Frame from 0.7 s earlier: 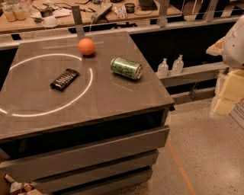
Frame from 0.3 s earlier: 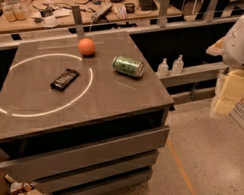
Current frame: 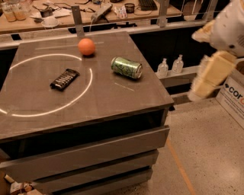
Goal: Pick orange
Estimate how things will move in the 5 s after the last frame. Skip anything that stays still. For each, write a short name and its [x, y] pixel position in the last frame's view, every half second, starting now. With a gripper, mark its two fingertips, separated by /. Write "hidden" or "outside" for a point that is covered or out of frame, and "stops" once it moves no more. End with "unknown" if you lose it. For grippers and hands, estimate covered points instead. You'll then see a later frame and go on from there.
robot gripper: [192, 97]/[194, 37] [150, 57]/[157, 27] [133, 45]/[141, 26] [125, 44]/[131, 28] [114, 39]/[115, 30] [104, 44]/[108, 35] [95, 48]/[100, 38] [86, 51]/[90, 40] [79, 54]/[85, 43] [75, 58]/[83, 45] [76, 58]/[83, 48]

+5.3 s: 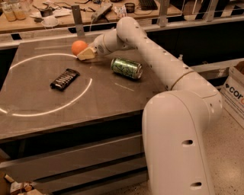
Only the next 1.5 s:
orange: [80, 49] [86, 50] [106, 52] [120, 54]
robot gripper: [78, 58]/[84, 50] [82, 45]/[84, 41] [88, 31]/[90, 29] [92, 26]/[94, 23]

